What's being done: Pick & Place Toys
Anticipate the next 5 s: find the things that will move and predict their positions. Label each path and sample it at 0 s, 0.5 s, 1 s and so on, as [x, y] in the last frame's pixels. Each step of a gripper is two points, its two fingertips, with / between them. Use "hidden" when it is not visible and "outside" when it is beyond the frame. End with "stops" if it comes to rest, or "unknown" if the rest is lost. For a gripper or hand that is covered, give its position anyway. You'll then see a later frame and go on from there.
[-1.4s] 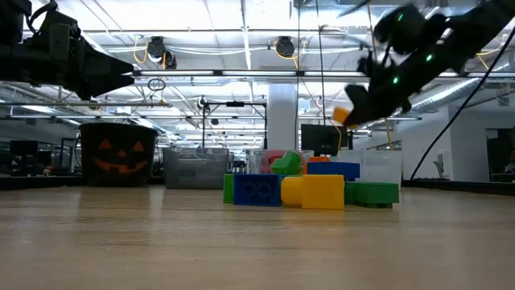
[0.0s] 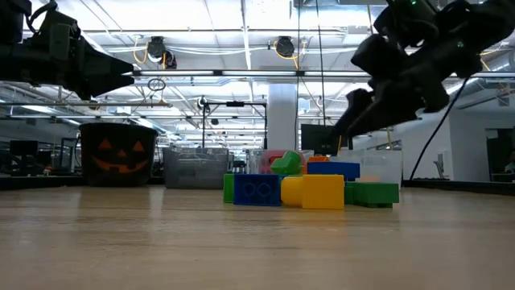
long blue brick: [333, 171] [330, 144] [327, 117] [323, 90] [349, 131] hidden hidden hidden hidden hidden hidden
pale grey-green brick: hidden hidden hidden hidden hidden hidden hidden hidden [377, 156] [374, 145] [352, 100]
robot's right gripper: [348, 123]/[336, 127] [359, 164]/[342, 165] [357, 166]/[349, 166] [332, 92]/[332, 94] [358, 132]/[363, 132] [362, 149]/[370, 148] [343, 134]/[355, 133] [347, 142]/[341, 145] [384, 178]/[377, 182] [381, 142]/[374, 148] [346, 114]/[346, 115]

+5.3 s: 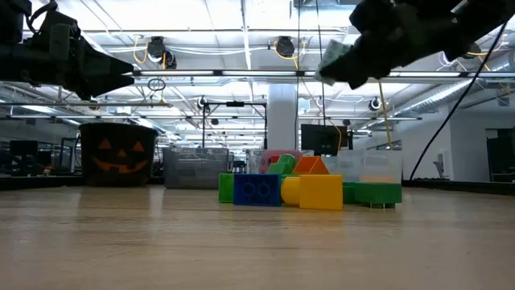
light orange brick: [373, 181] [373, 181] [373, 181] [373, 181] [373, 181] [378, 181] [387, 181] [396, 181] [396, 181] [393, 181] [384, 181]
pale grey-green brick: [333, 62] [351, 113] hidden hidden hidden hidden hidden hidden hidden hidden hidden
dark orange brick: [311, 171] [311, 171] [311, 171] [311, 171] [311, 171] [315, 171] [322, 172] [329, 173] stops
large dark green brick: [378, 195] [378, 195] [378, 195] [378, 195] [378, 195] [382, 195] [389, 196] [396, 197] stops
clear plastic bin: [366, 169] [366, 169] [366, 169] [366, 169] [366, 169] [370, 169] [377, 168] [383, 168] [383, 168] [382, 168] [373, 168]
robot's right gripper: [323, 71]/[323, 72] [343, 115]/[343, 115] [357, 148]/[362, 148] [331, 111]/[336, 118] [316, 140]/[318, 139] [317, 169]/[320, 166] [335, 182]/[335, 180] [332, 152]/[332, 154] [391, 139]/[390, 140] [384, 161]/[384, 161] [354, 163]/[354, 163]

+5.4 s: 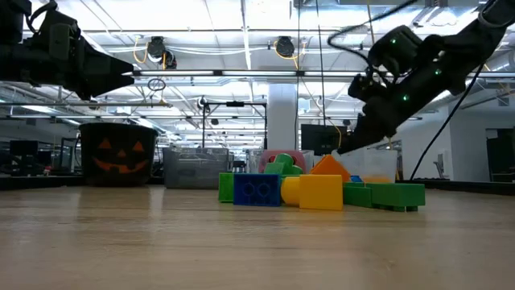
red brick: hidden hidden hidden hidden hidden [372, 185] [371, 185] [370, 185] [370, 184] [363, 169] [346, 125]
robot's right gripper: [344, 147]/[344, 147] [324, 126]/[324, 126] [316, 163]/[316, 163] [321, 173]/[321, 173] [359, 153]/[359, 153] [376, 151]/[374, 152] [377, 162]/[373, 163] [372, 161]/[367, 157] [369, 184]/[365, 180] [366, 169]/[363, 168] [349, 112]/[354, 114]

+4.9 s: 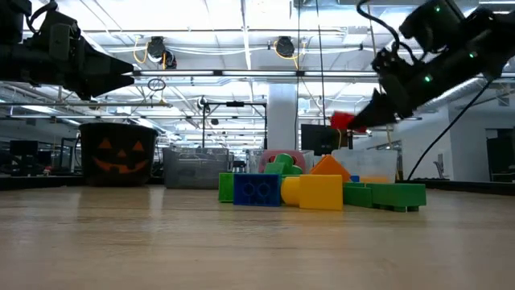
red brick: [348, 122] [340, 134] hidden hidden hidden hidden hidden hidden hidden hidden hidden
robot's right gripper: [354, 121]/[357, 122] [345, 134]/[351, 136] [338, 146]/[349, 147] [317, 98]/[324, 108] [354, 132]/[347, 136] [351, 158]/[348, 160] [358, 185]/[351, 185] [349, 174]/[345, 173] [353, 178]/[350, 177] [352, 177]/[351, 177] [343, 168]/[343, 168]

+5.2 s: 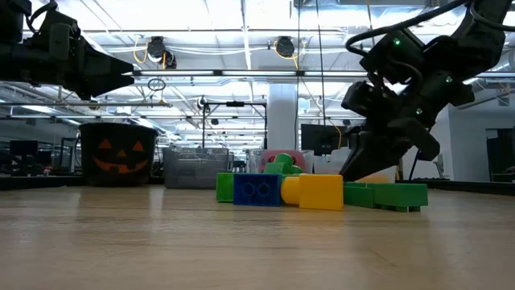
small blue brick: hidden hidden hidden hidden hidden [319, 179] [324, 167] [331, 152] [337, 138] [352, 150] [366, 163]
robot's right gripper: [345, 170]/[345, 170] [360, 180]/[362, 180] [356, 184]/[359, 185] [348, 180]/[350, 180] [342, 175]/[344, 175] [326, 170]/[327, 170] [320, 151]/[320, 151] [327, 99]/[327, 99] [351, 129]/[351, 129] [362, 137]/[363, 137] [351, 130]/[359, 129]

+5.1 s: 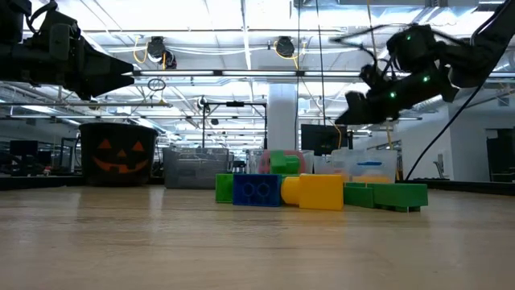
large dark green brick: [398, 197] [398, 197] [398, 197] [398, 197] [398, 197] [410, 197] stops
small green brick: hidden hidden hidden hidden hidden [406, 190] [405, 190] [404, 190] [403, 190] [402, 190] [392, 176]
robot's right gripper: [342, 123]/[350, 123] [316, 87]/[320, 96] [273, 118]/[273, 118] [268, 169]/[268, 169] [306, 172]/[306, 172] [345, 142]/[345, 142] [391, 139]/[386, 140] [419, 170]/[408, 169] [417, 178]/[411, 177] stops

